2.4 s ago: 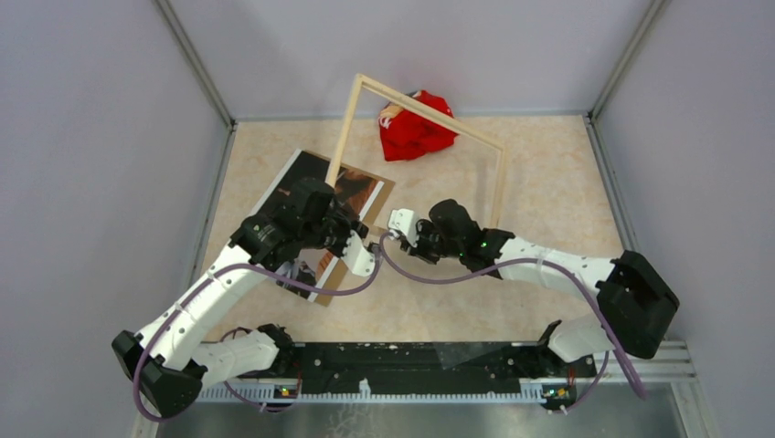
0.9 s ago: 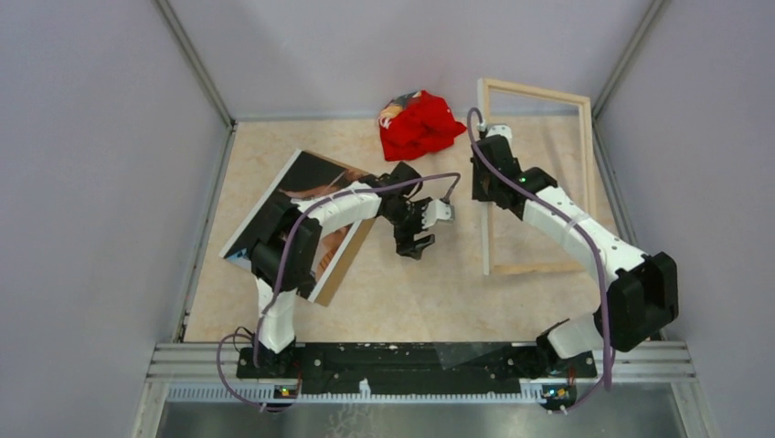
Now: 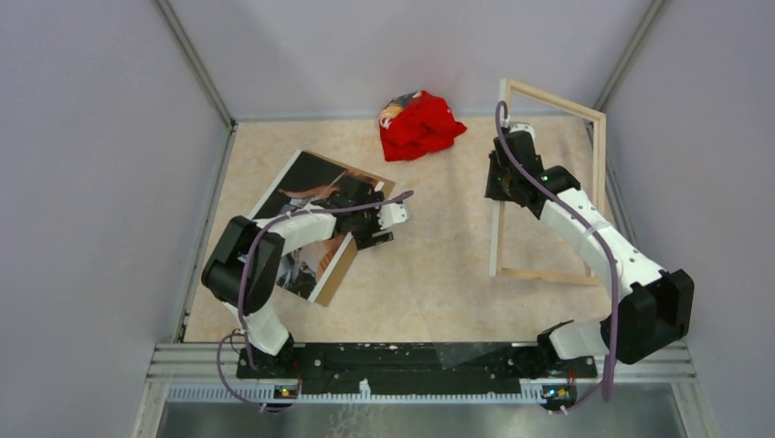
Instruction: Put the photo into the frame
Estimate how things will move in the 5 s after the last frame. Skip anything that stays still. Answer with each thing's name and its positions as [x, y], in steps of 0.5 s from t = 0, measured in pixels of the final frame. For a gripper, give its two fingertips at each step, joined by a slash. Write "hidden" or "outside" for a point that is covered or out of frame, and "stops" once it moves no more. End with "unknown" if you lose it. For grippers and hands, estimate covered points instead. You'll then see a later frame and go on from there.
light wooden picture frame: [550, 189] [553, 197] [556, 211] [559, 217] [558, 222] [547, 223] [520, 212] [513, 211] [513, 211] [514, 210] [521, 208]
robot's left gripper: [371, 216]/[377, 242] [401, 280]/[385, 310] [435, 320]/[409, 343] [466, 303]/[447, 327] [467, 267]/[458, 293] [448, 245]/[443, 269] [422, 235]/[419, 259] [425, 239]/[420, 266] [482, 269]/[469, 298] [480, 268]/[470, 293] [477, 270]/[477, 271]
robot's right gripper: [491, 188]/[497, 188] [496, 189]/[503, 190] [496, 207]/[502, 208] [495, 211]/[501, 212] [507, 208]/[512, 209] [485, 221]/[490, 222] [451, 208]/[460, 210] [488, 202]/[506, 210] [531, 211]/[549, 222] [541, 222]/[559, 234] [545, 223]/[562, 236]

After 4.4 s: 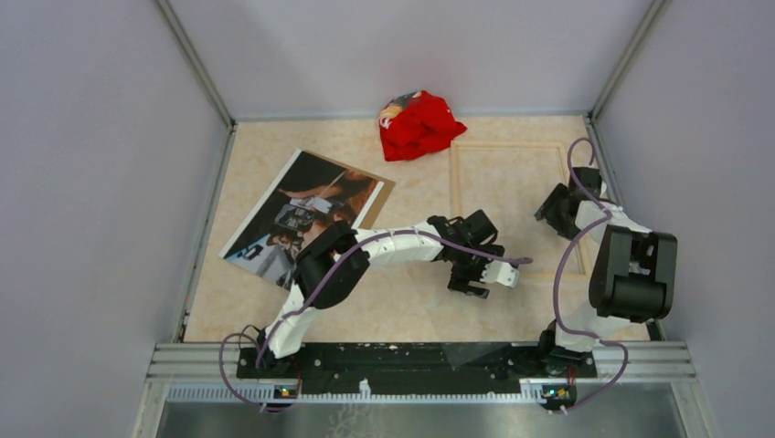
photo print: [303, 223] [303, 223] [303, 223] [303, 223] [303, 223] [303, 223] [303, 223] [303, 223] [303, 223] [300, 223] [279, 223]
brown backing board: [312, 225] [312, 225] [312, 225] [312, 225] [312, 225] [312, 225] [312, 225] [312, 225] [312, 225] [309, 225] [289, 225]
clear plastic sheet: [475, 288] [475, 288] [475, 288] [475, 288] [464, 288] [449, 288] [429, 288] [419, 288] [417, 288] stops
robot's left gripper: [480, 268]/[470, 295] [478, 272]/[477, 275] [478, 269]/[478, 269] [479, 267]/[479, 267] [479, 266]/[479, 266] [479, 265]/[479, 265] [476, 261]/[476, 261] [474, 259]/[474, 259] [462, 236]/[462, 256] [388, 209]/[394, 224] [367, 187]/[373, 200]
robot's right gripper: [540, 220]/[558, 232] [545, 223]/[562, 236] [546, 223]/[563, 236] [548, 223]/[564, 235] [537, 217]/[550, 229] [511, 222]/[522, 233] [473, 221]/[483, 231] [519, 196]/[542, 219] [511, 248]/[534, 270] [479, 305]/[509, 322] [476, 315]/[505, 332]

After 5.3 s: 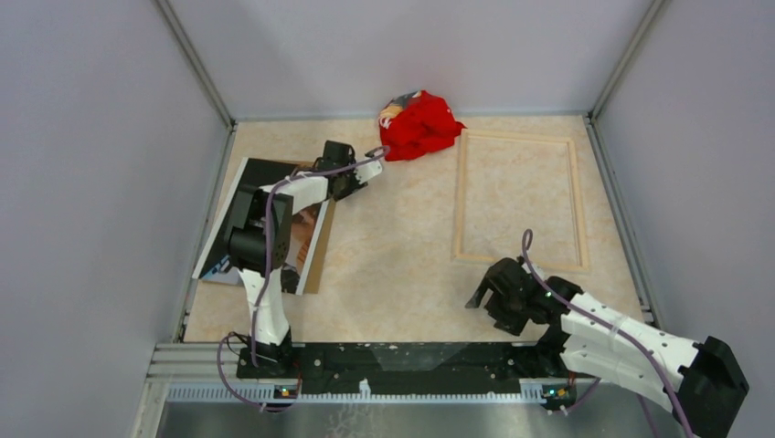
clear plastic sheet: [409, 286] [401, 282] [392, 278] [383, 274] [376, 269] [379, 269] [384, 269] [392, 274] stops
robot's left gripper: [337, 178]/[344, 192] [380, 211]/[386, 224] [357, 209]/[363, 220] [325, 201]/[333, 211] [324, 200]/[332, 210] [326, 201]/[333, 210] [351, 203]/[358, 212] [369, 211]/[375, 219] [372, 212]/[377, 221] stops
robot's right gripper: [469, 305]/[495, 323] [460, 298]/[483, 317] [428, 276]/[449, 293] [401, 253]/[424, 268] [412, 226]/[434, 240] [416, 219]/[437, 234] [418, 214]/[438, 230] [423, 200]/[442, 217] [398, 245]/[425, 239] [380, 327]/[402, 295] [353, 367]/[364, 330]

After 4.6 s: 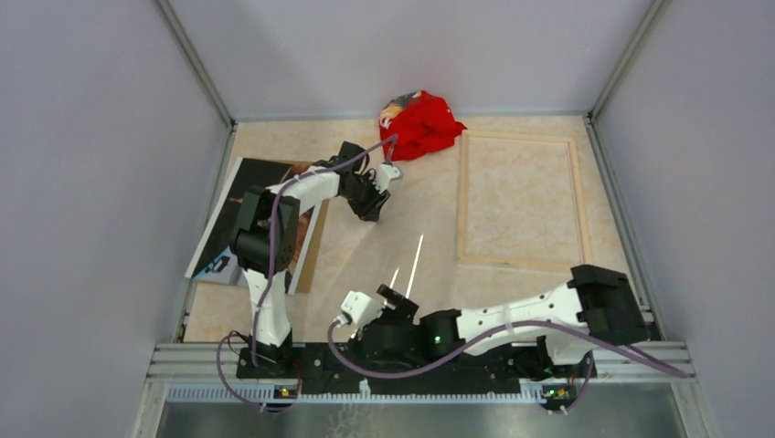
light wooden picture frame: [521, 198] [521, 198] [521, 198] [528, 199] [535, 199] stops
clear plastic sheet: [395, 277] [395, 277] [395, 277] [386, 263] [377, 248] [374, 236] [399, 233] [415, 238] [418, 243] [415, 246] [396, 220]
robot's left gripper: [373, 214]/[378, 222] [376, 215]/[381, 223] [380, 217]/[385, 225] [363, 177]/[379, 198] [313, 105]/[338, 148] [333, 163]/[341, 206] [348, 194]/[352, 233] [350, 178]/[354, 218] [373, 197]/[371, 231] [384, 222]/[383, 225] [375, 187]/[375, 187]
robot's right gripper: [369, 336]/[388, 302] [356, 367]/[366, 331] [374, 331]/[377, 320] [368, 303]/[368, 303] [389, 228]/[389, 228] [425, 208]/[425, 208] [452, 215]/[452, 215] [462, 219]/[462, 219] [460, 227]/[460, 227] [460, 226]/[460, 226] [422, 238]/[454, 204]

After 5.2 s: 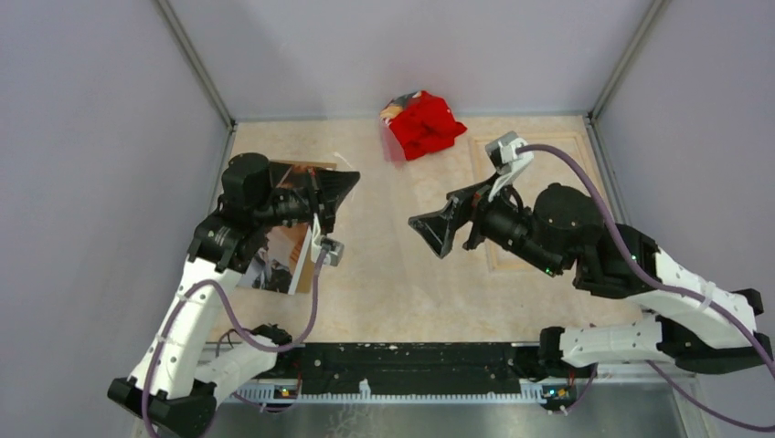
clear plastic sheet: [385, 203] [375, 196] [363, 184] [359, 196] [357, 193] [365, 190] [363, 187] [380, 207] [393, 218] [401, 214] [416, 205]
robot's left gripper: [359, 176]/[359, 176] [351, 194]/[351, 194] [349, 192]/[349, 192] [349, 190]/[349, 190] [347, 184]/[347, 184] [345, 178]/[345, 178] [333, 193]/[333, 193] [329, 213]/[329, 213] [328, 219]/[328, 219] [330, 221]/[330, 221] [337, 210]/[332, 220]
robot's right gripper: [412, 216]/[447, 194] [419, 195]/[439, 206] [414, 202]/[417, 220] [409, 217]/[407, 240] [407, 213]/[401, 237] [413, 206]/[402, 229] [430, 192]/[417, 211] [434, 184]/[426, 194] [439, 186]/[432, 192] [444, 190]/[440, 193] [442, 187]/[442, 187]

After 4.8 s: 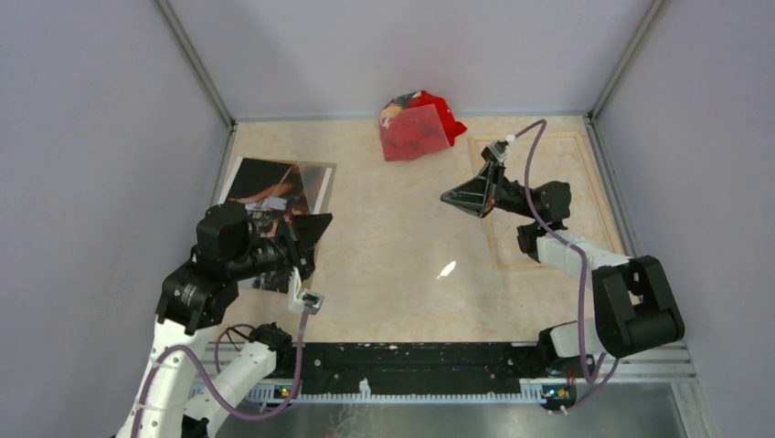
light wooden picture frame: [541, 200] [541, 200] [541, 200] [541, 200] [541, 200] [538, 201] [521, 206] [486, 222] [449, 250] [436, 264] [431, 263]
clear plastic sheet: [404, 213] [439, 189] [502, 168] [564, 156] [583, 179] [581, 180] [580, 183] [567, 184] [538, 193] [523, 200] [518, 203]
robot's left gripper: [332, 216]/[332, 216] [343, 199]/[328, 222] [372, 170]/[375, 205] [445, 180]/[459, 200] [480, 202]/[491, 227] [481, 196]/[494, 221] [474, 197]/[483, 211] [422, 203]/[429, 211] [386, 232]/[389, 235] [380, 201]/[395, 220] [394, 195]/[406, 206]
robot's right gripper: [442, 194]/[442, 194] [453, 163]/[453, 163] [507, 107]/[507, 107] [585, 129]/[585, 129] [592, 159]/[592, 159] [593, 171]/[593, 171] [595, 173]/[595, 173] [578, 178]/[578, 178] [552, 174]/[552, 174] [542, 171]/[542, 171] [545, 172]/[545, 172]

